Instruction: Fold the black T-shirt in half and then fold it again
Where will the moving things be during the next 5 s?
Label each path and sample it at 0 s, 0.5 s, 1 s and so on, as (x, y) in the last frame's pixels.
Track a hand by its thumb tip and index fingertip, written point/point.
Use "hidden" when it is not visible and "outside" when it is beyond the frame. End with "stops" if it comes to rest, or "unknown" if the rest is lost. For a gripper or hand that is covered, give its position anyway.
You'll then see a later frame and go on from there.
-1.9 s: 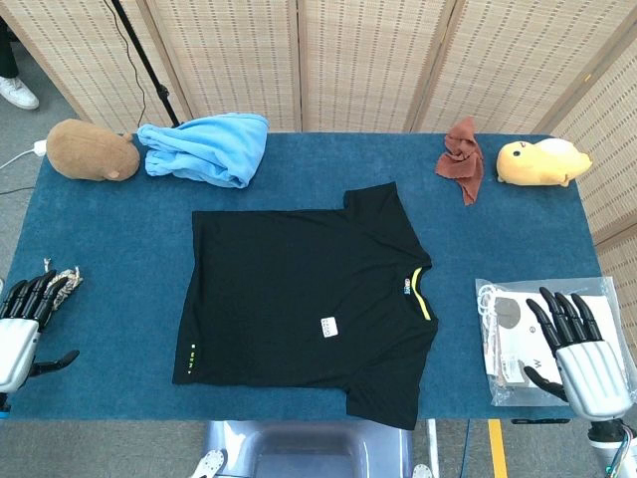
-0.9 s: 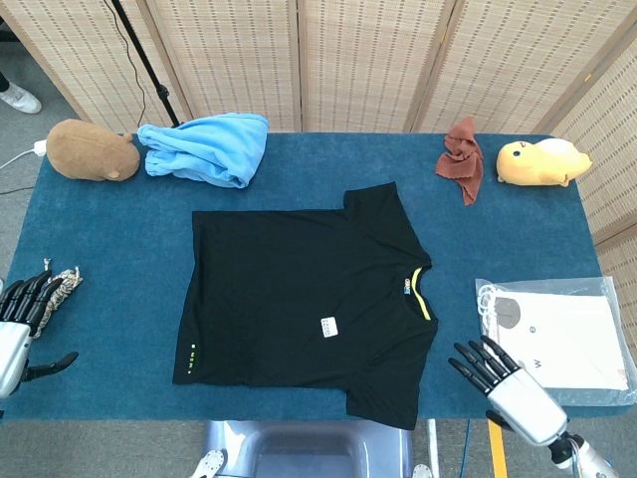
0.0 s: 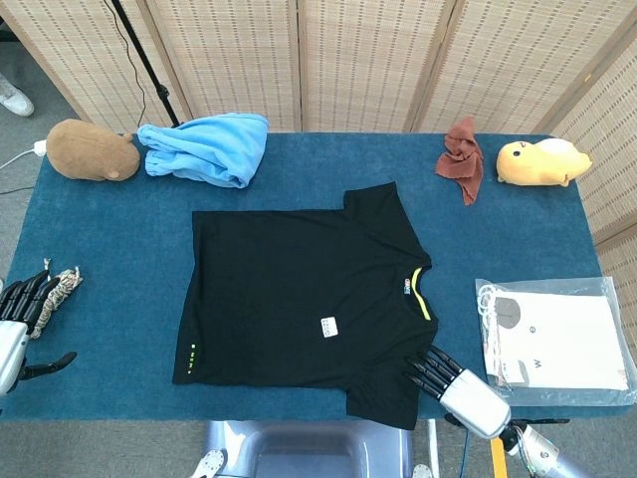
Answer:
left robot hand: (76, 354)/(59, 279) (75, 354)/(58, 278) (74, 354)/(56, 278) (74, 354)/(56, 279) (73, 354)/(55, 278) (73, 354)/(55, 278) (79, 356)/(65, 280) (104, 365)/(105, 293) (146, 380)/(164, 318) (166, 390)/(190, 334) (178, 386)/(203, 345)
right robot hand: (446, 417)/(404, 374) (439, 416)/(398, 376) (429, 415)/(388, 377) (422, 409)/(383, 372) (416, 405)/(381, 373) (411, 404)/(383, 378) (407, 401)/(386, 382) (403, 396)/(388, 383) stops

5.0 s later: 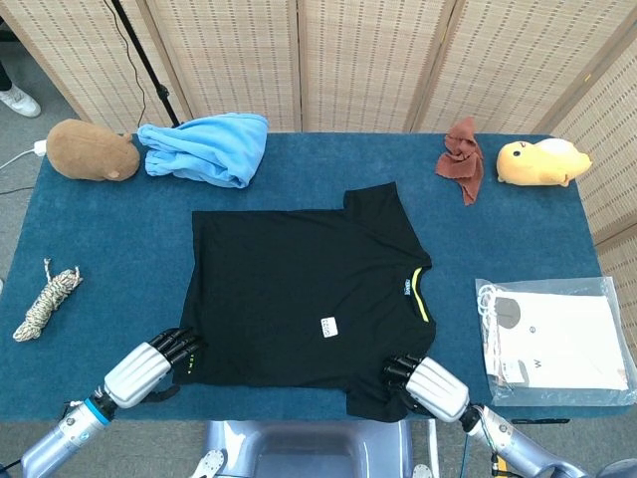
black T-shirt: (311, 303) (311, 303) (311, 303) (311, 303) (312, 302) (312, 302) (312, 301) (313, 298) (313, 289) (313, 272) (313, 259)
left robot hand: (178, 386)/(203, 345) (185, 388)/(210, 344) (191, 392)/(218, 349) (194, 384)/(220, 343) (195, 372)/(220, 331) (197, 370)/(213, 348) (198, 365)/(209, 352) (196, 351)/(204, 342) (198, 332)/(206, 321) (203, 306)/(211, 295) (206, 275)/(214, 262)
right robot hand: (400, 393)/(386, 381) (400, 393)/(386, 381) (400, 393)/(386, 381) (401, 393)/(386, 380) (401, 393)/(386, 380) (401, 392)/(386, 379) (401, 392)/(386, 379) (402, 389)/(387, 377) (405, 362)/(394, 350) (403, 312)/(388, 295) (403, 268)/(385, 253)

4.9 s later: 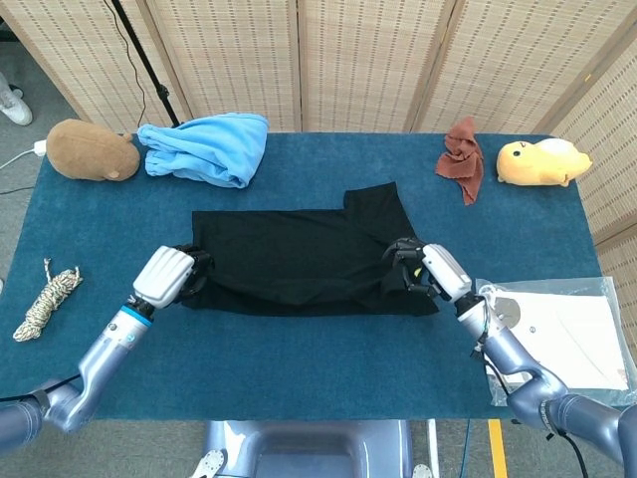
black T-shirt: (313, 259) (313, 257) (313, 252) (313, 249) stops
left robot hand: (205, 280)/(213, 267) (210, 258)/(217, 245) (212, 243)/(218, 231) (216, 233)/(220, 221) (218, 225)/(222, 214) (218, 221)/(223, 204) (215, 217)/(216, 171) (218, 221)/(221, 176) (219, 235)/(228, 191) (220, 253)/(234, 209) (230, 277)/(254, 228)
right robot hand: (404, 273)/(386, 257) (399, 250)/(380, 235) (392, 225)/(376, 209) (395, 212)/(382, 196) (399, 203)/(388, 187) (400, 202)/(390, 181) (398, 201)/(401, 154) (402, 205)/(411, 142) (415, 205)/(425, 140) (429, 229)/(434, 162) (456, 289)/(456, 221)

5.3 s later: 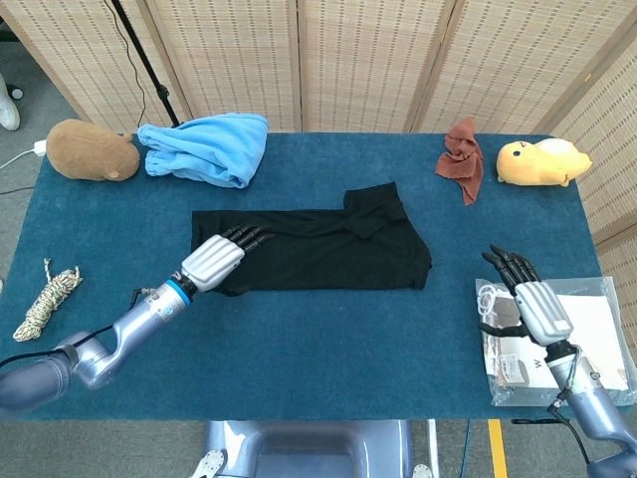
black T-shirt: (314, 246) (314, 246) (314, 246) (314, 246) (314, 246) (314, 246) (314, 246) (313, 246) (306, 246) (290, 247) (288, 248)
left robot hand: (242, 292)/(274, 236) (245, 292)/(275, 240) (215, 289)/(241, 239) (196, 294)/(220, 247) (199, 292)/(223, 247) (205, 287)/(226, 243) (203, 281)/(219, 247) (202, 274)/(214, 252) (188, 267)/(198, 252) (161, 263)/(170, 248) (166, 257)/(175, 243)

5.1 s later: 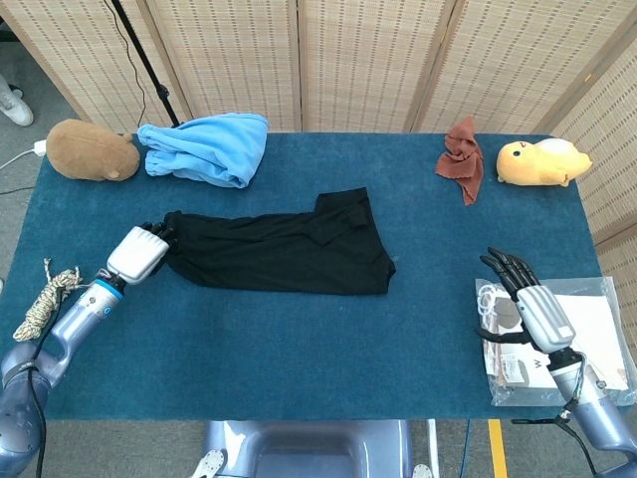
black T-shirt: (288, 248) (300, 248) (314, 248) (323, 248) stops
left robot hand: (167, 256)/(176, 242) (221, 246)/(232, 232) (288, 255)/(299, 240) (334, 258)/(347, 239) (324, 255)/(346, 230) (283, 258)/(313, 232) (246, 283)/(270, 269) (261, 282)/(276, 272) (266, 281)/(279, 268) (273, 280)/(286, 267) (278, 281)/(290, 270)
right robot hand: (477, 330)/(481, 258) (481, 327)/(489, 254) (486, 324)/(497, 251) (488, 324)/(499, 251) (485, 327)/(494, 253) (478, 330)/(484, 257) (474, 331)/(478, 259) (479, 329)/(484, 257) stops

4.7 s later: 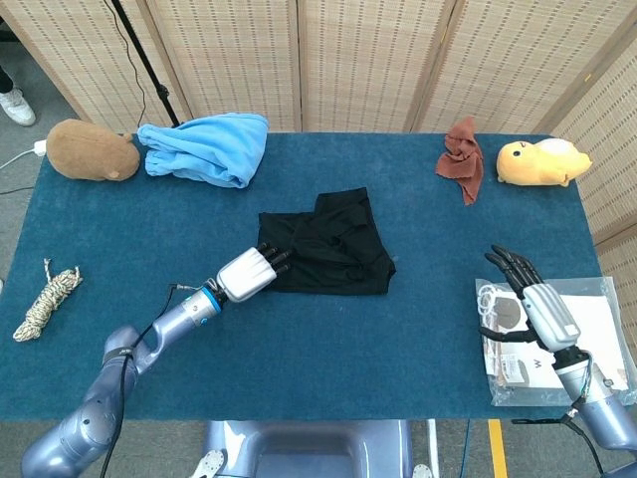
black T-shirt: (325, 248) (325, 248) (323, 248) (295, 257) (250, 269) stops
left robot hand: (276, 281)/(289, 268) (280, 282)/(291, 272) (271, 281)/(279, 270) (233, 284)/(241, 273) (184, 292)/(193, 280) (187, 290)/(211, 263) (205, 282)/(232, 246) (218, 272)/(239, 245) (222, 268)/(237, 248) (230, 261)/(241, 243) (253, 255)/(264, 237)
right robot hand: (479, 329)/(485, 256) (479, 331)/(485, 257) (478, 333)/(482, 258) (472, 335)/(475, 261) (470, 336)/(472, 262) (470, 336)/(472, 263) (472, 335)/(475, 261) stops

